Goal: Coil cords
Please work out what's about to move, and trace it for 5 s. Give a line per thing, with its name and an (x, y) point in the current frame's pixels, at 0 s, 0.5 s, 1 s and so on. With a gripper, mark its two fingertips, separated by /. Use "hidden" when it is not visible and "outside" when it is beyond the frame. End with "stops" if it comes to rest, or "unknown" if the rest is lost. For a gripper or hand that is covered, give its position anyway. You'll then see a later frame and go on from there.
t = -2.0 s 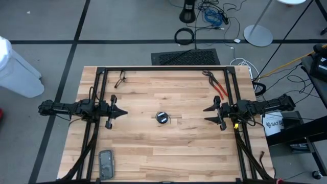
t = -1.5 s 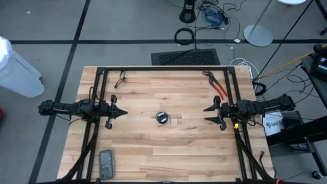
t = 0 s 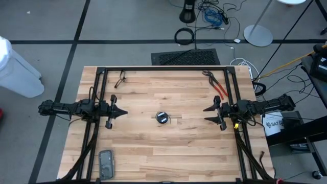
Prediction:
robot's left gripper: (128, 113)/(128, 113) (128, 113)/(128, 113) (128, 113)/(128, 113) (127, 113)/(127, 113) (123, 108)/(123, 108) (124, 100)/(124, 100) (128, 98)/(128, 98) (129, 99)/(129, 99) (134, 105)/(134, 105) (143, 115)/(143, 115) (148, 118)/(148, 118)
robot's right gripper: (204, 118)/(203, 111) (204, 117)/(203, 110) (203, 115)/(203, 110) (203, 112)/(203, 112) (208, 105)/(208, 105) (197, 99)/(197, 99) (190, 100)/(190, 100) (183, 105)/(183, 105) (177, 111)/(177, 111) (175, 117)/(175, 117) (170, 123)/(169, 119)

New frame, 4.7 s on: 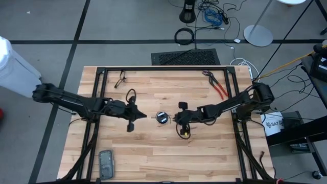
black wire spool: (162, 118) (162, 118) (162, 117) (160, 117) (159, 117) (158, 116) (157, 119) (158, 115) (158, 113) (157, 110) (157, 110)
robot's left gripper: (146, 116)/(146, 116) (149, 118)/(149, 118) (150, 115)/(150, 115) (151, 111)/(151, 111) (150, 112)/(150, 112) (151, 112)/(151, 112) (153, 115)/(152, 118) (153, 113)/(152, 118) (153, 117)/(153, 122) (154, 114)/(155, 119) (155, 112)/(155, 116)
robot's right gripper: (173, 120)/(173, 120) (169, 121)/(168, 115) (168, 119)/(166, 114) (166, 119)/(164, 115) (165, 119)/(163, 116) (163, 117)/(163, 117) (159, 117)/(159, 117) (160, 113)/(160, 113) (162, 107)/(162, 107) stops

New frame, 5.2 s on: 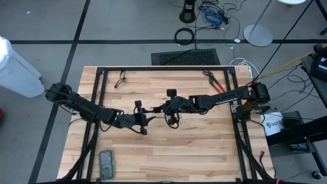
black wire spool: (157, 110) (157, 110) (158, 111) (156, 110) (151, 107) (148, 103) (149, 106) (149, 108) (149, 110) stops
robot's left gripper: (155, 111)/(155, 116) (155, 112)/(155, 115) (155, 113)/(155, 114) (154, 115)/(154, 115) (147, 109)/(147, 109) (144, 107)/(144, 107) (144, 110)/(144, 110) (144, 113)/(144, 113) (144, 113)/(144, 113) (146, 115)/(146, 115) (146, 115)/(146, 115)
robot's right gripper: (160, 107)/(160, 107) (160, 108)/(160, 108) (160, 108)/(160, 108) (164, 108)/(164, 106) (165, 113)/(165, 111) (158, 117)/(158, 112) (158, 114)/(159, 107) (158, 116)/(159, 109) (159, 121)/(158, 115) (157, 121)/(157, 115) (156, 116)/(156, 113)

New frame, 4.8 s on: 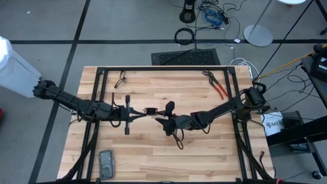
black wire spool: (151, 111) (151, 111) (151, 111) (151, 112) (151, 112) (151, 112) (151, 114) (151, 115) (151, 117) (152, 125) (154, 134)
robot's left gripper: (146, 115)/(146, 115) (146, 115)/(146, 115) (146, 115)/(146, 115) (146, 116)/(146, 116) (146, 116)/(146, 116) (146, 116)/(146, 116) (146, 116)/(146, 116) (146, 116)/(146, 116) (146, 118)/(146, 118) (143, 131)/(143, 131) (148, 135)/(148, 135)
robot's right gripper: (156, 118)/(156, 113) (157, 115)/(157, 115) (157, 117)/(157, 114) (156, 117)/(156, 117) (155, 119)/(155, 117) (154, 119)/(154, 117) (154, 119)/(154, 118) (154, 119)/(154, 118) (154, 117)/(154, 117) (156, 109)/(156, 109) (165, 106)/(165, 106)

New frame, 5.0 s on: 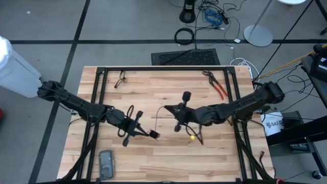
black wire spool: (154, 134) (151, 125) (147, 126) (143, 134) (140, 138) (140, 137) (143, 139) (145, 142) stops
robot's left gripper: (148, 135)/(148, 135) (145, 125)/(145, 125) (140, 130)/(140, 130) (136, 134)/(136, 134) (133, 140)/(133, 140) (133, 139)/(133, 139) (135, 140)/(135, 140) (139, 143)/(139, 143) stops
robot's right gripper: (165, 106)/(165, 106) (178, 117)/(178, 117) (176, 132)/(176, 132) (172, 124)/(172, 124) (172, 125)/(172, 123) (161, 133)/(161, 130) (147, 136)/(147, 132) (142, 139)/(141, 134) (142, 140)/(142, 134) (142, 140)/(142, 134) (142, 137)/(142, 131)

